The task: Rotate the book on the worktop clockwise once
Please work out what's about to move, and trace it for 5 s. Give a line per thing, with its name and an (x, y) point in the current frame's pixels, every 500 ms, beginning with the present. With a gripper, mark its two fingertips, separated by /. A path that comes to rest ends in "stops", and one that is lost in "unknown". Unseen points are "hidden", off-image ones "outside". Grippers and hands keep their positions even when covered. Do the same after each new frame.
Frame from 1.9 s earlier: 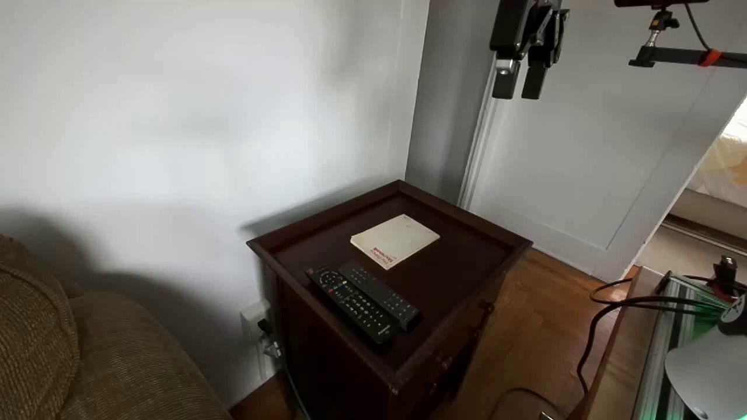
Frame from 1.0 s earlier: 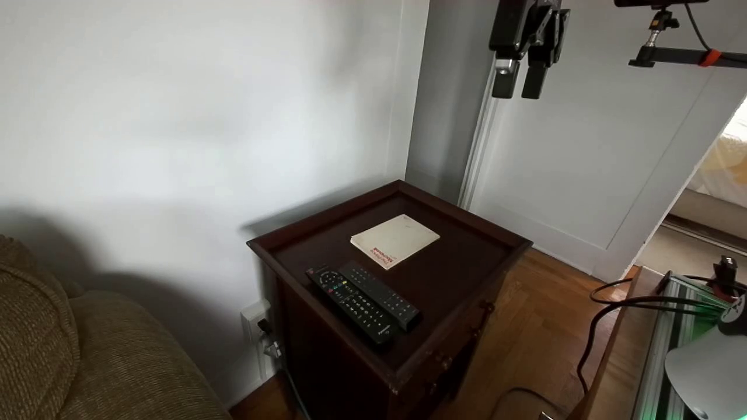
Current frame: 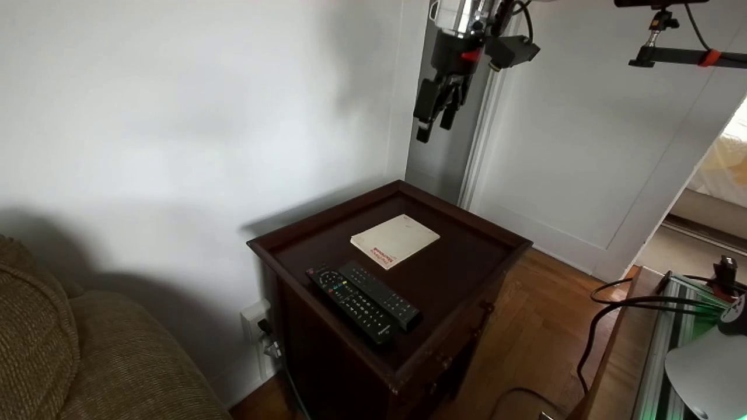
gripper: (444, 129)/(423, 140) (436, 156)/(415, 167) (433, 163)/(412, 173) (416, 206)/(396, 218) (393, 213)/(383, 223) (393, 226)/(393, 227) (402, 239)/(402, 240) stops

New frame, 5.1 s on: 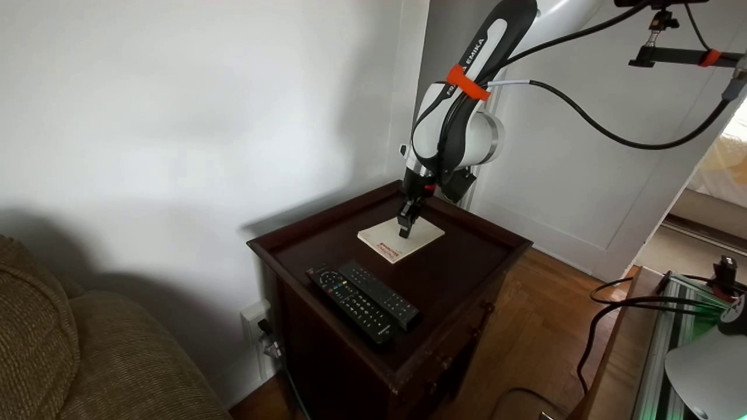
gripper: (403, 236)/(403, 236) (411, 237)/(411, 237) (417, 242)/(417, 242) (411, 245)/(411, 245) (397, 245)/(396, 245) (394, 241)/(394, 241) (402, 239)/(402, 238) (404, 237)/(403, 237) (371, 208)/(371, 208) (390, 220)/(390, 220) (413, 227)/(413, 227)

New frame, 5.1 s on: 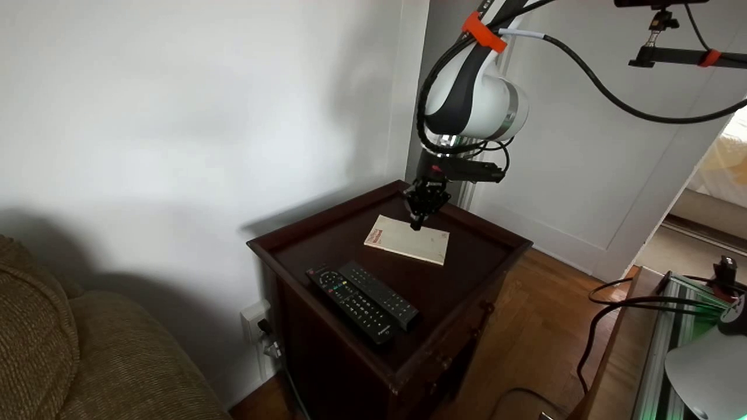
gripper: (415, 228)/(414, 228) (419, 224)/(418, 224) (412, 229)/(412, 229) (414, 236)/(414, 236) (416, 236)/(416, 236) (415, 238)/(415, 238) (405, 241)/(405, 241) (404, 240)/(404, 240) (407, 238)/(407, 238) stops

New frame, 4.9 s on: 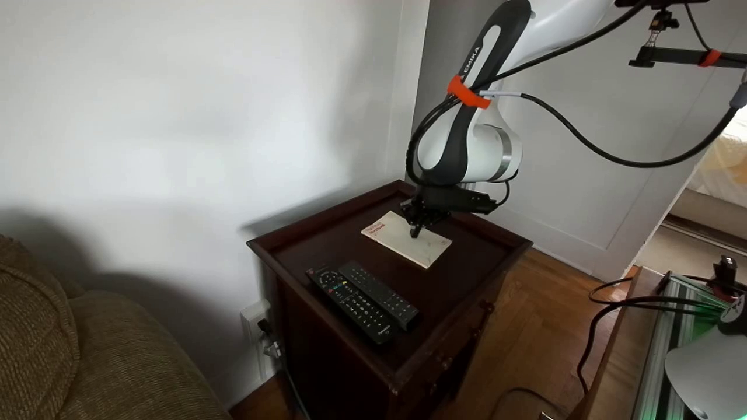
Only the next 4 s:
gripper: (413, 235)/(412, 235) (413, 236)/(412, 236) (407, 238)/(406, 238) (403, 228)/(402, 228) (418, 211)/(402, 215) (427, 183)/(403, 197) (434, 165)/(410, 180) (441, 153)/(416, 166) (445, 146)/(420, 158)

